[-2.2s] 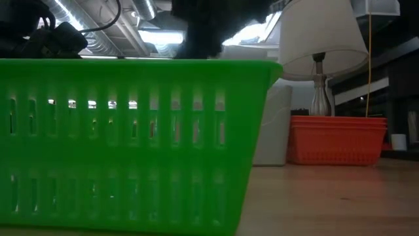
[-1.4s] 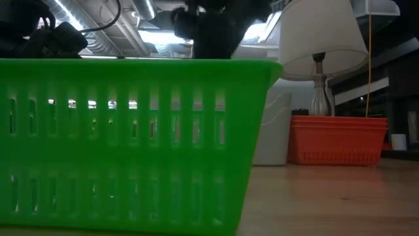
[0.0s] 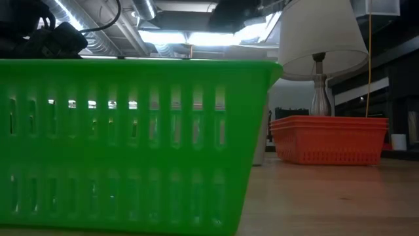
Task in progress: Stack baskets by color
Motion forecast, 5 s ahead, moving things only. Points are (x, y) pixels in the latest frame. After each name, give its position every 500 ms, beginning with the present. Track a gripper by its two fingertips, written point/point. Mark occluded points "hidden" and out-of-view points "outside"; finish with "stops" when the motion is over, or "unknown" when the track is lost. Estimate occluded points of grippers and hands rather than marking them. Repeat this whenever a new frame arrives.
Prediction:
left gripper: (69, 88)/(46, 90) (69, 88)/(46, 90) (69, 88)/(46, 90) (69, 88)/(46, 90) (86, 66)/(60, 77) (126, 22)/(90, 45) (146, 53)/(130, 51) (144, 74)/(135, 71) (136, 93)/(130, 93) (124, 99)/(118, 98) (119, 110)/(114, 109)
right gripper: (209, 31)/(216, 35) outside outside (301, 26)/(306, 25) (324, 21)/(346, 36) (323, 11)/(341, 43) (324, 13)/(342, 45) (325, 18)/(344, 48) (327, 22)/(345, 50) stops

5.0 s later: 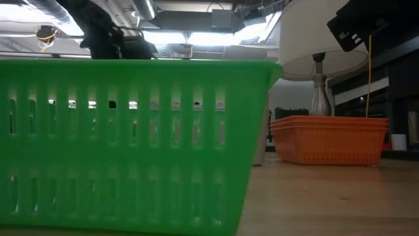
gray plastic bin: hidden hidden hidden (189, 49) (210, 57) (205, 70) (201, 74) (201, 77) (201, 81) (201, 80) (200, 91)
left gripper: (119, 110)/(114, 109) (131, 123)/(127, 122) (156, 85)/(152, 83) (190, 64)/(186, 62) (210, 74)/(206, 73) (206, 86)/(202, 85) (202, 92)/(198, 90) (202, 94)/(198, 92) (203, 90)/(199, 87) (205, 79)/(201, 76) (204, 74)/(200, 71)
right gripper: (327, 24)/(346, 52) (328, 26)/(346, 53) (316, 29)/(345, 50) (310, 24)/(350, 41) (318, 13)/(366, 25) (322, 10)/(378, 18) (323, 11)/(382, 16) stops

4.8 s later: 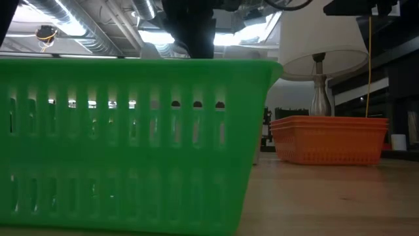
green slotted basket: (128, 146) (128, 146) (128, 146) (128, 146) (128, 146) (125, 144) (124, 144) (124, 144) (113, 137) (105, 137) (103, 138)
gray plastic bin: (201, 80) (200, 108) stops
left gripper: (206, 79)/(202, 76) (202, 68)/(196, 64) (196, 82)/(189, 78) (190, 96)/(183, 91) (185, 110)/(177, 105) (200, 113)/(193, 110) (199, 113)/(193, 111) (203, 113)/(198, 110) (207, 108)/(202, 106) (206, 110)/(201, 108) (217, 119)/(211, 117)

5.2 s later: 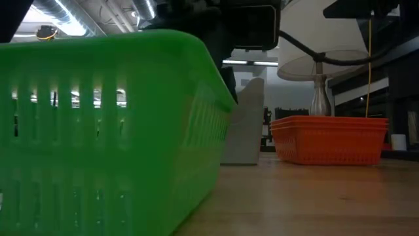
green slotted basket: (101, 136) (97, 103) (106, 24) (82, 15) (83, 57) (77, 93) (77, 98) (77, 104) (74, 115) (71, 132) (71, 132)
left gripper: (224, 123)/(219, 121) (200, 90)/(195, 88) (170, 28)/(165, 26) (135, 20)/(131, 18) (131, 59)/(128, 57) (134, 92)/(130, 90) (136, 96)/(132, 94) (137, 103)/(133, 101) (139, 98)/(132, 96) (134, 69)/(118, 66) outside

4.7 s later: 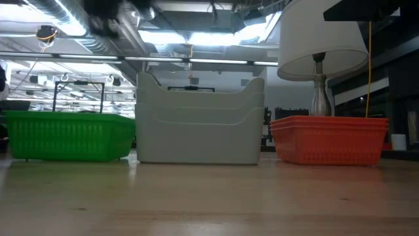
green slotted basket: hidden hidden hidden hidden hidden hidden hidden hidden (69, 5) (67, 23) (53, 44)
left gripper: (117, 37)/(94, 34) outside (52, 5)/(41, 1) (63, 33)/(58, 23) (71, 37)/(67, 26) (85, 48)/(80, 37) (101, 63)/(95, 54) outside outside outside (105, 50)/(101, 46)

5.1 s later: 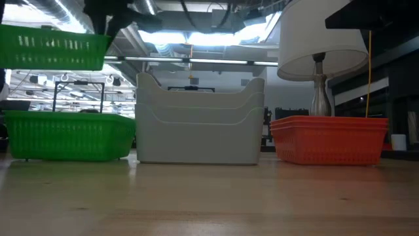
green slotted basket: (50, 49) (56, 65) (59, 69) (61, 75) (62, 83) (66, 98) (69, 118) (71, 127) stops
left gripper: (105, 50)/(101, 46) (114, 61)/(108, 54) (117, 64)/(111, 54) (118, 70)/(112, 60) (119, 76)/(111, 67) (122, 77)/(113, 70) (126, 77)/(115, 76) (138, 71)/(129, 72) (124, 35)/(117, 33) (119, 44)/(114, 41) (128, 87)/(123, 85)
right gripper: (325, 25)/(383, 28) (325, 25)/(383, 28) (325, 25)/(383, 28) (325, 26)/(383, 29) (325, 26)/(383, 29) (326, 27)/(383, 29) (326, 27)/(384, 30) (326, 28)/(384, 30) (327, 28)/(378, 34) (327, 29)/(376, 36) (327, 29)/(376, 36)

